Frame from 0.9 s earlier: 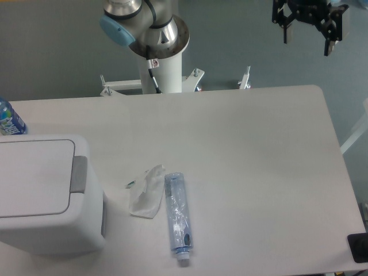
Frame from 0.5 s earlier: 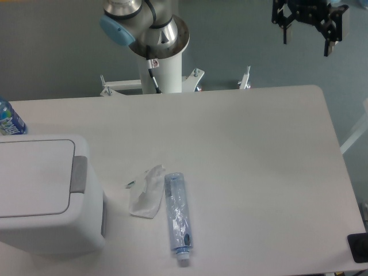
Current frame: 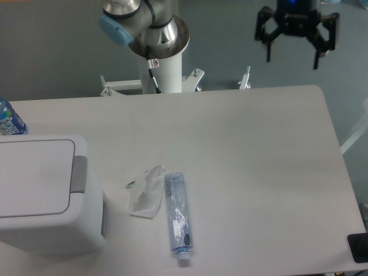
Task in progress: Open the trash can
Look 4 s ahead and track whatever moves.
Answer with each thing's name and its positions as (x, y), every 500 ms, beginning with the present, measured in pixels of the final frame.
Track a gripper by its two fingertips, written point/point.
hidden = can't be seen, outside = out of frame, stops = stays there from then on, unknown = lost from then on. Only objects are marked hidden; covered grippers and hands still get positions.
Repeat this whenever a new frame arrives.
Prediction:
gripper: (318, 64)/(275, 58) (253, 103)/(207, 101) (172, 156)/(125, 154) (143, 173)/(97, 170) (134, 174)/(88, 171) (128, 178)/(82, 174) (128, 181)/(83, 177) stops

